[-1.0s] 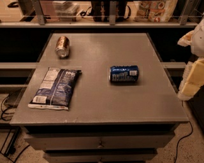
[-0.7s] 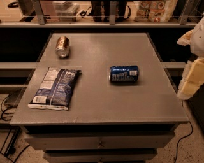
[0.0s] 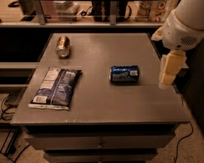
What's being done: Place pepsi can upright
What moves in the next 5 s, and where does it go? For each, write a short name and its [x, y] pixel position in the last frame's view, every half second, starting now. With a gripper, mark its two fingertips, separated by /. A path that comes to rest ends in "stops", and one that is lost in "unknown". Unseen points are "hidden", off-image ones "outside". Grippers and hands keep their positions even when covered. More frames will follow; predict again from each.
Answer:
blue pepsi can: [124, 74] [124, 74] [124, 74] [124, 74] [124, 74] [124, 74] [123, 74] [122, 75] [121, 76] [123, 68] [126, 62]
robot gripper with yellow fingers: [164, 87]/[153, 39] [147, 83]/[131, 39] [140, 85]/[125, 42] [131, 89]/[117, 50] [128, 92]/[115, 57] [129, 92]/[117, 61] [128, 90]/[118, 64] [125, 86]/[119, 66] [123, 83]/[119, 69] [124, 76]/[121, 62] [126, 69]/[124, 55]

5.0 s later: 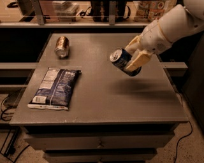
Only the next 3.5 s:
blue pepsi can: [126, 62] [124, 60] [122, 61] [119, 63] [115, 67] [112, 71] [110, 75] [110, 73]
robot gripper with yellow fingers: [126, 69]/[124, 55] [124, 67]/[123, 53] [122, 68]/[122, 54] [119, 70]/[120, 56] [116, 74]/[117, 59] [112, 78]/[114, 64] [109, 81]/[111, 67] [108, 81]/[111, 67]

